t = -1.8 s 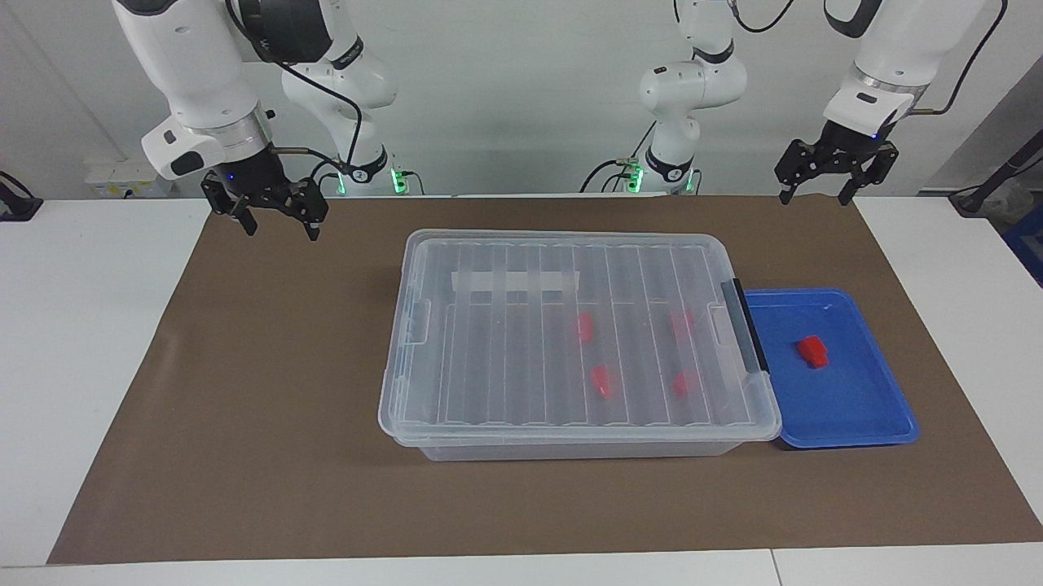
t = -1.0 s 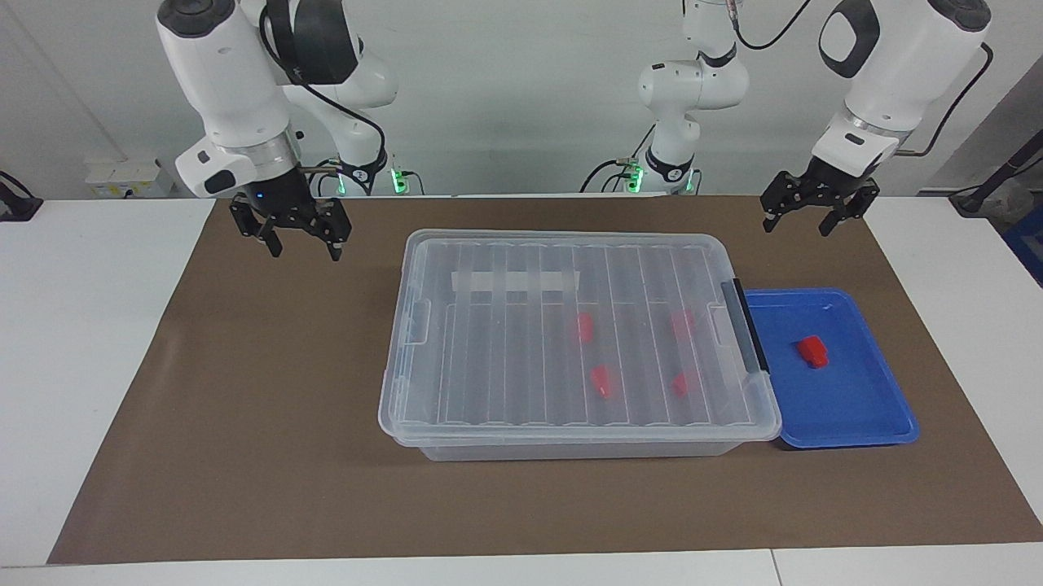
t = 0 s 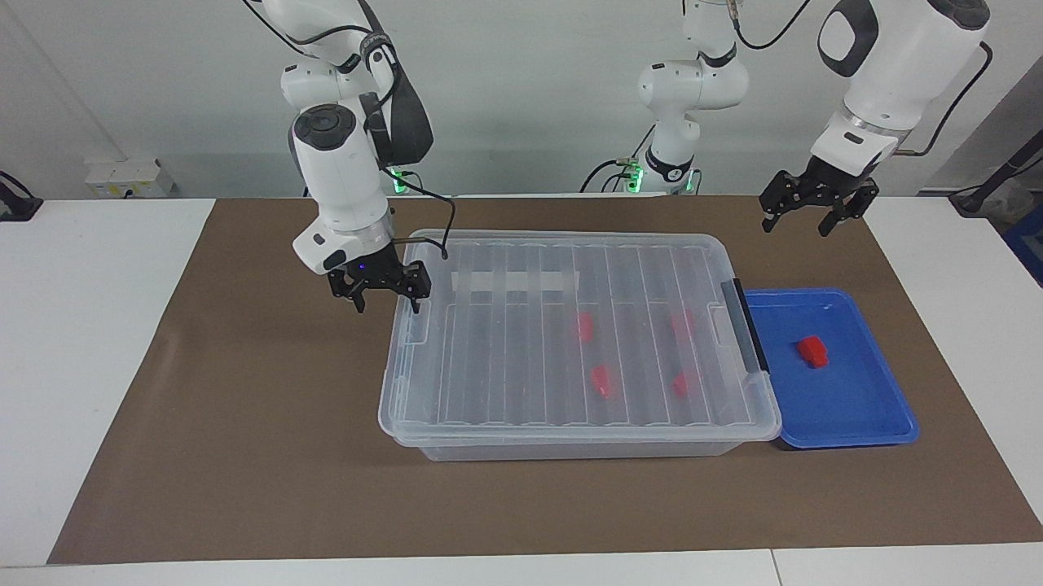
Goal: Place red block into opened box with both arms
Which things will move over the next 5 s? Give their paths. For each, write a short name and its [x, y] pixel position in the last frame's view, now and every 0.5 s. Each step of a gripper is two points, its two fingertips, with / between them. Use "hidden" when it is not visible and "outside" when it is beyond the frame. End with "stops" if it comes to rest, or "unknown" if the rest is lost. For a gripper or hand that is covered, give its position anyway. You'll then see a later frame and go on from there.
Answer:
clear plastic box lid: [572, 330] [571, 330] [541, 330] [499, 330] [460, 329] [439, 327] stops
small red block: [812, 352] [812, 352] [812, 352] [812, 352] [812, 352] [812, 352] [812, 352] [810, 344] [838, 292] [754, 301] [672, 320]
robot's left gripper: [770, 228]/[822, 230] [771, 227]/[823, 230] [771, 227]/[823, 230] [777, 224]/[829, 227] [824, 262]/[874, 259] [804, 326]/[847, 322] [786, 345]/[823, 339] [796, 337]/[810, 335] [832, 275]/[847, 270] [710, 301]/[722, 292] [651, 315]/[664, 309]
robot's right gripper: [364, 309]/[414, 310] [360, 306]/[409, 308] [327, 312]/[378, 310] [288, 313]/[340, 310] [249, 316]/[302, 308] [226, 315]/[279, 306] [226, 313]/[280, 304] [252, 274]/[307, 275] [267, 247]/[325, 251] [255, 224]/[314, 229] [254, 223]/[312, 229]

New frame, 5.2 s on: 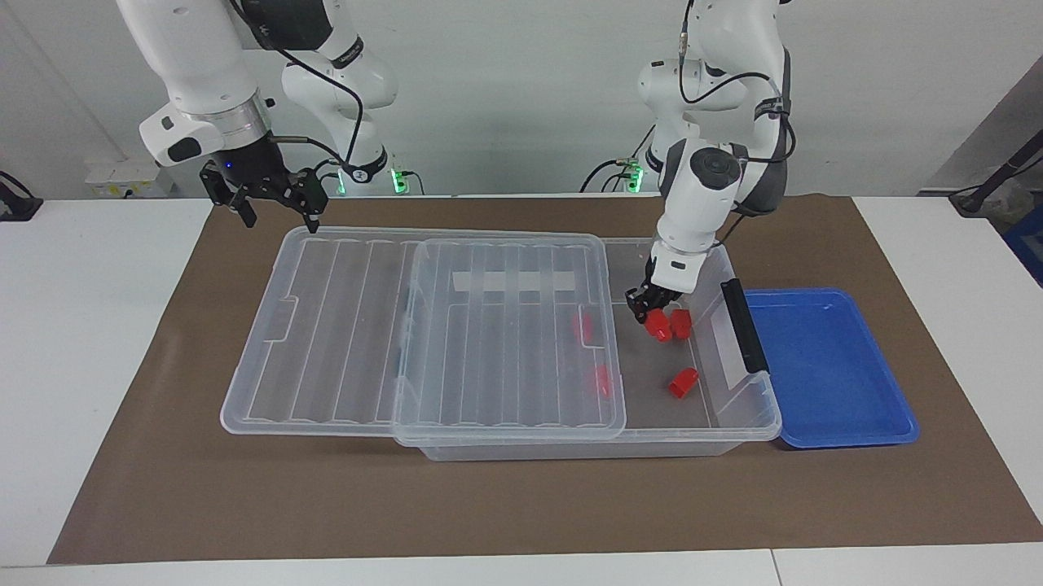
small red block: [657, 326] [650, 335] [650, 337] [645, 344] stops
robot's left gripper: [641, 321]/[654, 315] [635, 331]/[648, 325] [635, 332]/[648, 326] [630, 339]/[643, 334] [629, 341]/[643, 336] [622, 342]/[651, 331] [646, 320]/[688, 305] [732, 250]/[784, 236] [763, 228]/[815, 212] stops

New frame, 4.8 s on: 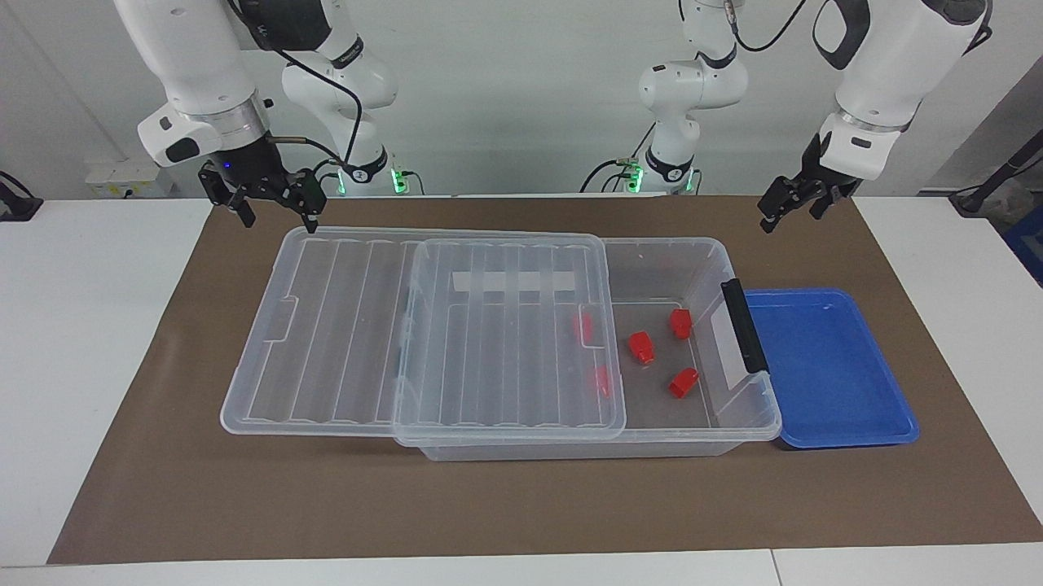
clear plastic box lid: [433, 329] [433, 329] [433, 329] [433, 329] [435, 329] [458, 330] [491, 330] [523, 330] [532, 330] [552, 330] [569, 330]
robot's right gripper: [253, 223]/[311, 229] [247, 233]/[286, 238] [231, 278]/[231, 279] [217, 300]/[217, 300] [227, 316]/[227, 316] [265, 323]/[265, 323] [312, 322]/[312, 322] [342, 318]/[343, 318] [352, 317]/[352, 317] [374, 312]/[375, 312] [392, 308]/[392, 308]

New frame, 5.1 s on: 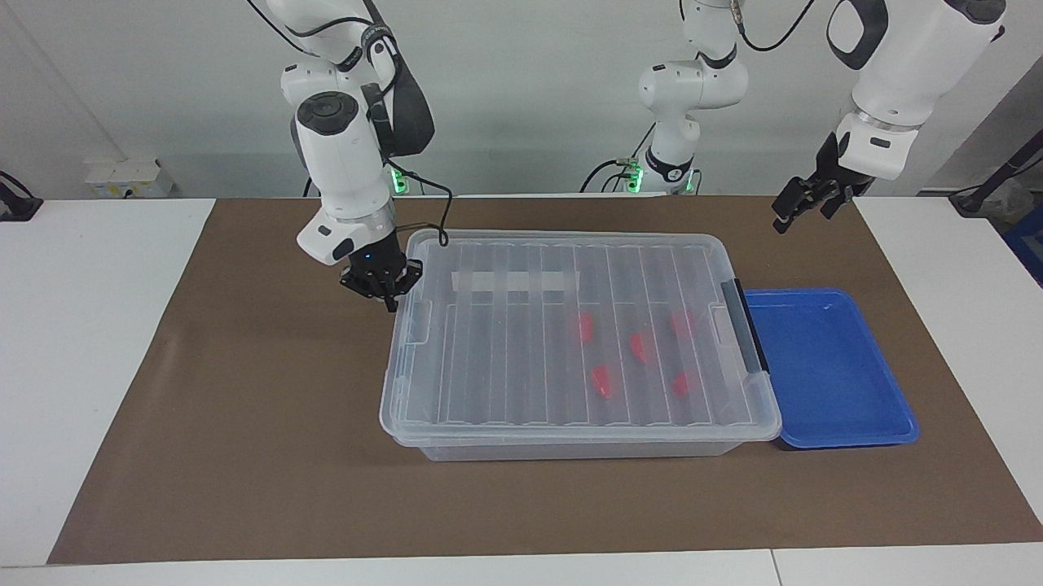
robot's right gripper: [392, 308]/[393, 308] [393, 308]/[393, 308] [356, 301]/[372, 300] [262, 263]/[316, 268] [272, 229]/[330, 235] [277, 225]/[335, 232] [269, 220]/[327, 227] [258, 213]/[316, 221] [253, 211]/[310, 219] stops

